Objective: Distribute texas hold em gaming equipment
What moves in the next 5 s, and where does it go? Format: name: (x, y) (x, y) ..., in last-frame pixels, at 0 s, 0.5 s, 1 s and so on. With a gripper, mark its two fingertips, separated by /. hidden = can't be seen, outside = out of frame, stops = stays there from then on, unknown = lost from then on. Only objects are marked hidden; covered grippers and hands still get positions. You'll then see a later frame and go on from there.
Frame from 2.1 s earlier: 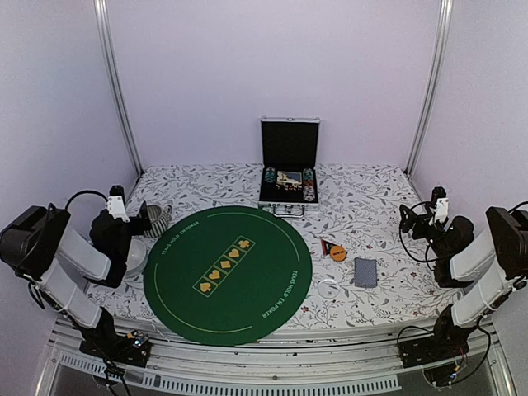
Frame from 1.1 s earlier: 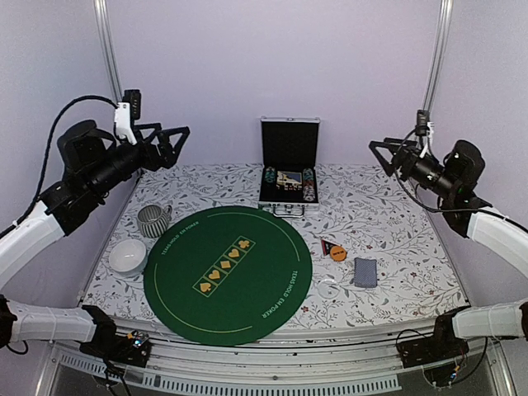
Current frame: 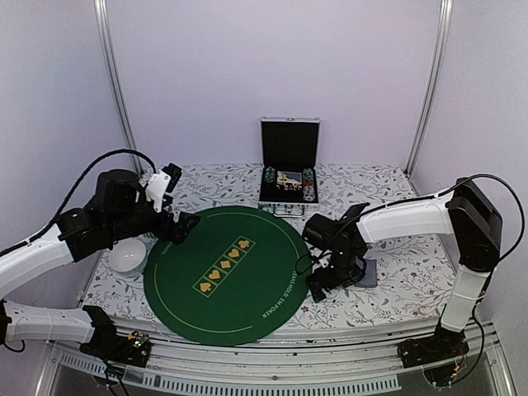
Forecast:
clear round dealer button: (328, 288) (328, 288) hidden hidden hidden (274, 286) stops
robot's left gripper: (172, 200)/(199, 219) (171, 199)/(198, 218) (169, 199)/(197, 218) (165, 197)/(194, 215) (160, 194)/(190, 211) stops
robot's right gripper: (315, 301)/(344, 287) (319, 295)/(338, 285) (307, 277)/(325, 268) (267, 236)/(285, 227) (270, 261)/(286, 250) (268, 293)/(283, 280) (258, 294)/(283, 272) (318, 230)/(346, 220) (324, 253)/(347, 243) (326, 255)/(346, 247) (328, 262)/(348, 254)

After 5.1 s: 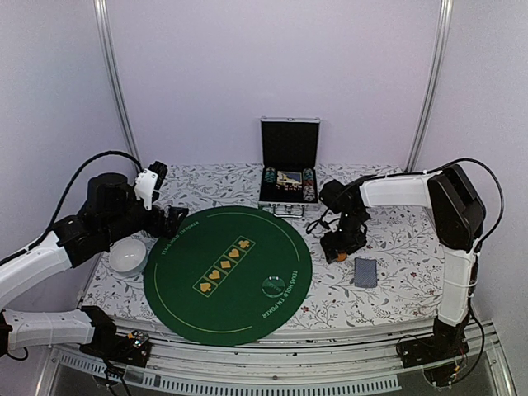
orange big blind button: (338, 254) (338, 253) (325, 246) (312, 238) (256, 244) (228, 242) hidden hidden (219, 240) (217, 238) (213, 234)
robot's left gripper: (158, 195)/(187, 211) (158, 196)/(187, 211) (158, 196)/(187, 211) (158, 196)/(187, 211) (188, 214)/(203, 219) (201, 230)/(211, 232) (213, 236)/(223, 238) (219, 241)/(223, 242) (219, 239)/(220, 240) (207, 230)/(208, 231) (207, 231)/(208, 232)
robot's right gripper: (328, 262)/(348, 254) (332, 257)/(345, 252) (330, 251)/(343, 245) (313, 239)/(326, 234) (248, 260)/(256, 246) (221, 255)/(228, 237) (215, 256)/(222, 237) (217, 254)/(225, 235) (216, 258)/(229, 228) (231, 241)/(238, 220) (216, 236)/(218, 230)

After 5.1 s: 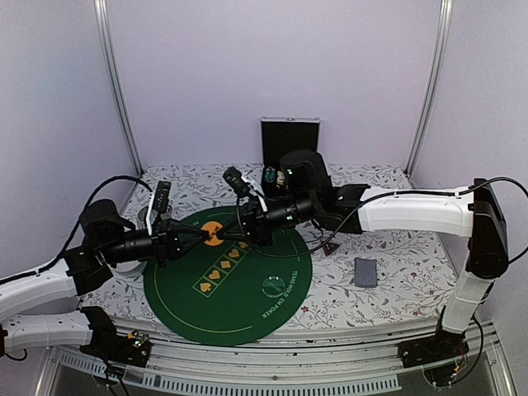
orange big blind button: (212, 233) (214, 236) (215, 238) (220, 232) (220, 231) (220, 231) (221, 231) (222, 231) (219, 226) stops
robot's left gripper: (207, 232)/(208, 233) (198, 222)/(200, 229) (203, 230)/(205, 236) (202, 222)/(204, 232) (205, 223)/(207, 228) (199, 218)/(200, 228) (210, 223)/(212, 236) (213, 224)/(213, 230) (210, 228)/(210, 239) (209, 232)/(210, 237) (214, 239)/(214, 239)

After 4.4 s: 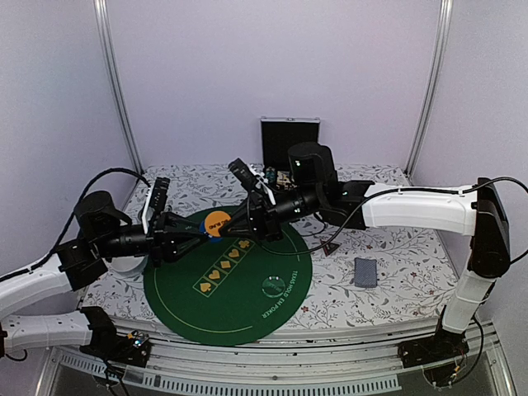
orange big blind button: (218, 224) (220, 224) (238, 247) (259, 275) stops
blue small blind button: (212, 229) (215, 229) (216, 233) (218, 238) (218, 241) (220, 236) (219, 215) (219, 214) (220, 219) (219, 223) (219, 227)
robot's left gripper: (207, 228)/(207, 236) (212, 235)/(212, 236) (219, 247)/(220, 247) (215, 246)/(215, 246) (214, 248)/(215, 248) (211, 242)/(216, 248) (183, 237)/(203, 239) (171, 236)/(192, 235) (171, 239)/(193, 238) (168, 237)/(191, 237) (167, 235)/(190, 237)
robot's right gripper: (220, 233)/(219, 231) (222, 230)/(222, 228) (238, 236)/(238, 235) (247, 238)/(249, 236) (225, 241)/(225, 235) (224, 235)/(224, 235) (228, 202)/(229, 202) (224, 215)/(224, 216) (226, 216)/(227, 217) (222, 221)/(223, 222) (222, 223)/(232, 230)

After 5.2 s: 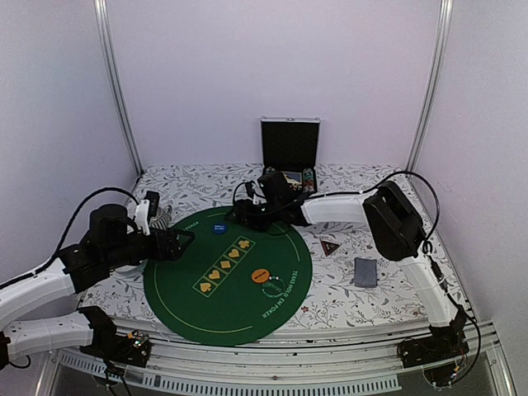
orange big blind button: (260, 276) (260, 276) (260, 276) (260, 275) (259, 271) (246, 260) (233, 249) (229, 246) (225, 245) (187, 266) (172, 281)
robot's left gripper: (171, 234)/(194, 235) (208, 260)/(218, 259) (243, 281)/(249, 280) (251, 282)/(256, 281) (250, 280)/(254, 280) (226, 228)/(232, 234) (219, 241)/(222, 248) (223, 247)/(224, 250) (223, 248)/(223, 248) (181, 268)/(182, 268) (168, 281)/(169, 280)
robot's right gripper: (224, 219)/(240, 225) (263, 246)/(274, 249) (266, 265)/(274, 267) (261, 273)/(267, 276) (260, 275)/(261, 275) (241, 247)/(241, 247) (231, 251)/(231, 250) (230, 250)/(230, 249) (230, 252)/(229, 245) (251, 239)/(261, 228) (255, 245)/(266, 234)

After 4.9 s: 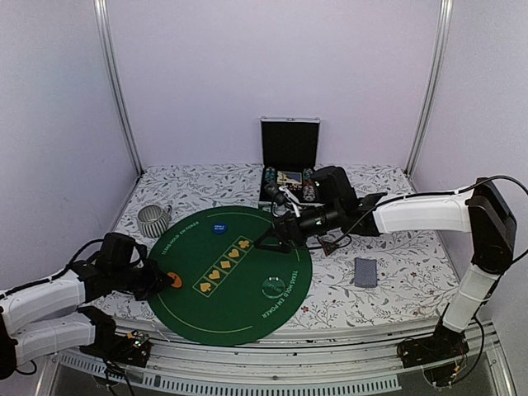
robot's left gripper: (171, 281)/(172, 281) (164, 287)/(169, 281) (148, 271)/(159, 258) (141, 194)/(168, 185) (153, 183)/(181, 181) (145, 181)/(175, 183) (147, 186)/(177, 188) stops
robot's right gripper: (255, 246)/(266, 234) (262, 236)/(277, 226) (299, 216)/(329, 209) (340, 225)/(372, 222) (344, 244)/(376, 241) (307, 178)/(328, 176) (303, 194)/(316, 192) (302, 196)/(314, 194) (301, 195)/(314, 192) (298, 181)/(311, 173) (308, 186)/(313, 174)

